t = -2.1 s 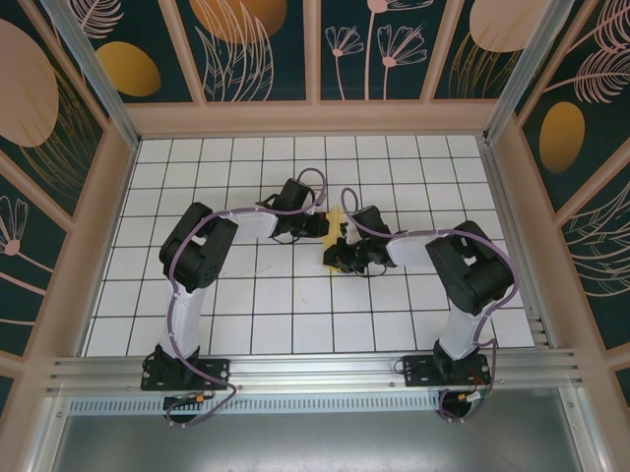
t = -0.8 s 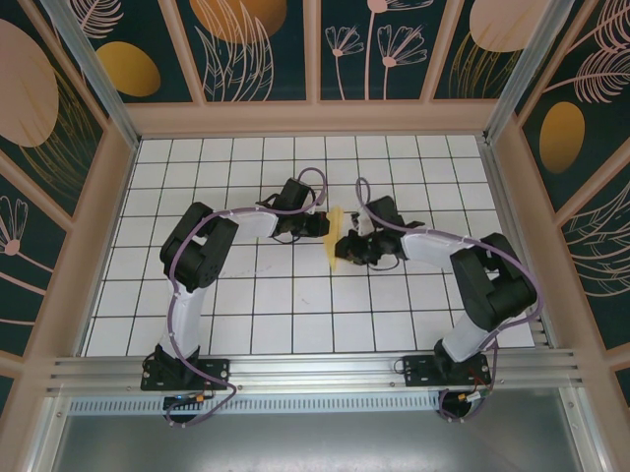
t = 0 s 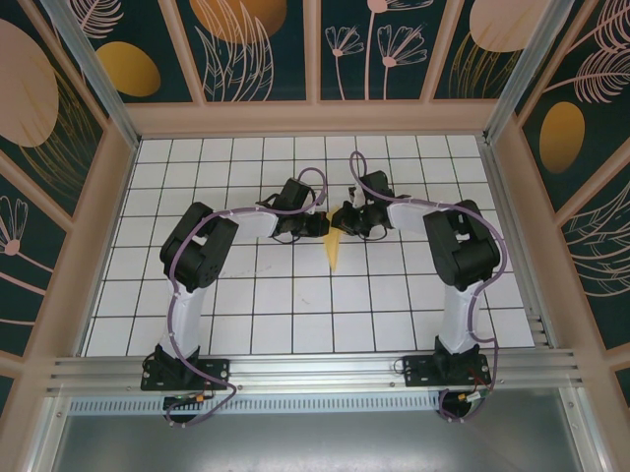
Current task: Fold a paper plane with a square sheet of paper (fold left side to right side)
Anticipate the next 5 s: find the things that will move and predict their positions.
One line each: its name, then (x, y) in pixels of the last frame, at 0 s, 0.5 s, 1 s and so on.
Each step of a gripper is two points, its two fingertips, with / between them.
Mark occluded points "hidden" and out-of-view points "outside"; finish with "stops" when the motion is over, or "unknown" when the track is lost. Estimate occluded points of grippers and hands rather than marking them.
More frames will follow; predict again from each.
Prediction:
robot's left gripper: (326, 229)/(327, 229) (326, 229)/(327, 229) (318, 226)/(323, 226) (329, 241)/(333, 241) (338, 250)/(343, 250) (336, 257)/(340, 257) stops
robot's right gripper: (332, 225)/(334, 227) (335, 229)/(337, 230) (335, 229)/(338, 231) (335, 229)/(337, 231) (335, 230)/(337, 231) (335, 229)/(337, 230) (336, 217)/(338, 218) (340, 203)/(343, 204) (342, 215)/(345, 216) (331, 235)/(333, 237) (330, 236)/(332, 238)

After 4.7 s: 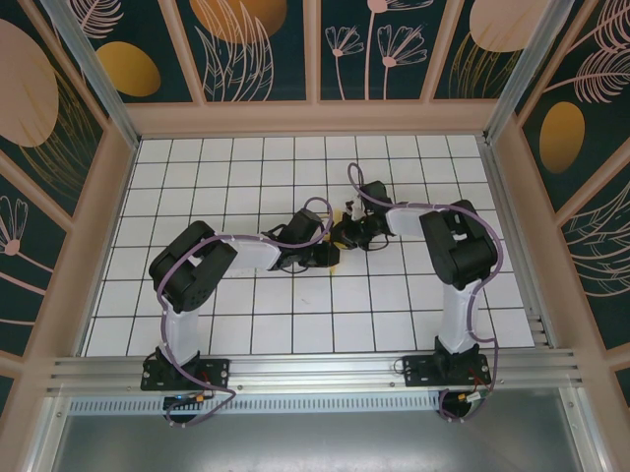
robot's left gripper: (335, 260)/(338, 260) (335, 260)/(338, 260) (335, 260)/(338, 260) (336, 268)/(340, 269) (335, 280)/(338, 281) (327, 278)/(332, 278) (279, 233)/(294, 231) (257, 241)/(275, 237) stops
robot's right gripper: (330, 241)/(332, 242) (330, 229)/(332, 230) (332, 211)/(334, 212) (332, 211)/(334, 212) (332, 211)/(334, 212) (339, 184)/(347, 187) (330, 182)/(342, 184) (313, 225)/(327, 222) (324, 238)/(338, 235) (331, 242)/(341, 240) (336, 242)/(344, 241)

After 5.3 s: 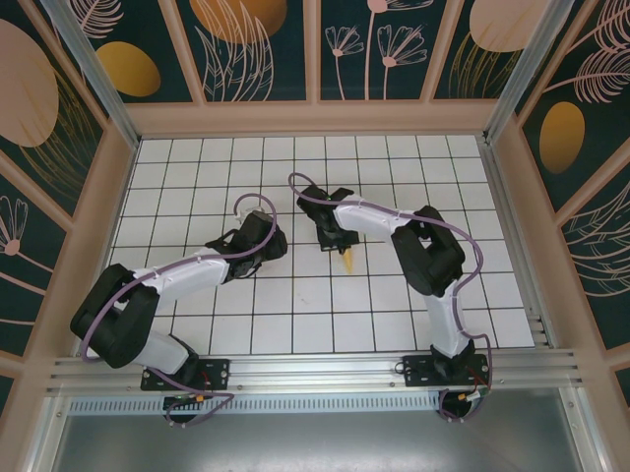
yellow paper plane: (344, 237) (370, 219) (372, 226) (370, 228) (366, 222) (360, 215) (355, 212) (349, 212) stops
robot's left gripper: (259, 245)/(279, 241) (250, 232)/(279, 225) (243, 227)/(276, 219) (242, 227)/(275, 219) (241, 226)/(275, 219) (240, 226)/(274, 218) (240, 226)/(274, 218) (240, 226)/(274, 218) (240, 226)/(274, 218) (240, 225)/(274, 218) (236, 204)/(271, 196)
robot's right gripper: (341, 244)/(344, 244) (370, 225)/(371, 225) (372, 233)/(375, 234) (371, 238)/(378, 239) (366, 237)/(371, 237) (358, 218)/(361, 218) (353, 221)/(357, 221) (348, 224)/(351, 224) (343, 227)/(347, 227) (339, 223)/(348, 222) (346, 198)/(363, 197)

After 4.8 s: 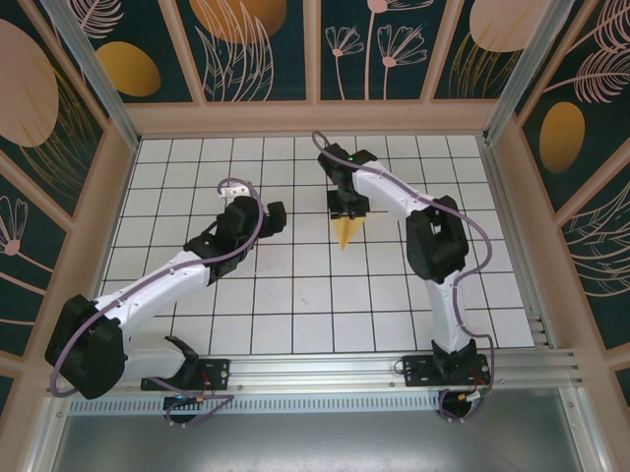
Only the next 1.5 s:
robot's left gripper: (241, 214)/(275, 207) (205, 194)/(241, 182) (155, 215)/(191, 198) (154, 226)/(190, 212)
robot's right gripper: (340, 216)/(354, 215) (386, 183)/(406, 185) (453, 204)/(486, 222) (438, 213)/(471, 223)

